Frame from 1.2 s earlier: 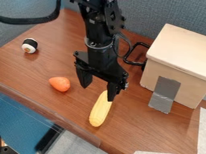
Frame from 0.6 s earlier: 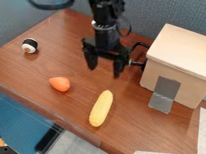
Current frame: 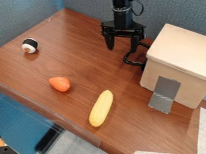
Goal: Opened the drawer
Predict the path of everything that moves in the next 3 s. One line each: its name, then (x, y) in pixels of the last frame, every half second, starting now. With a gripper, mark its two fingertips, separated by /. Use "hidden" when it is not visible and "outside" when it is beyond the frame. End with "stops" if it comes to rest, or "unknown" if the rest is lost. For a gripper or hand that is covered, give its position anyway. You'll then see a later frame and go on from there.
wooden drawer with red front and black handle: (171, 67) (171, 67) (171, 67) (159, 62) (146, 58) (135, 54) (128, 51)
black robot gripper: (111, 50)/(133, 53) (114, 57)/(133, 58) (120, 60)/(130, 61) (113, 56)/(118, 57) (98, 51)/(106, 52) (85, 46)/(96, 48) (77, 44)/(89, 45)

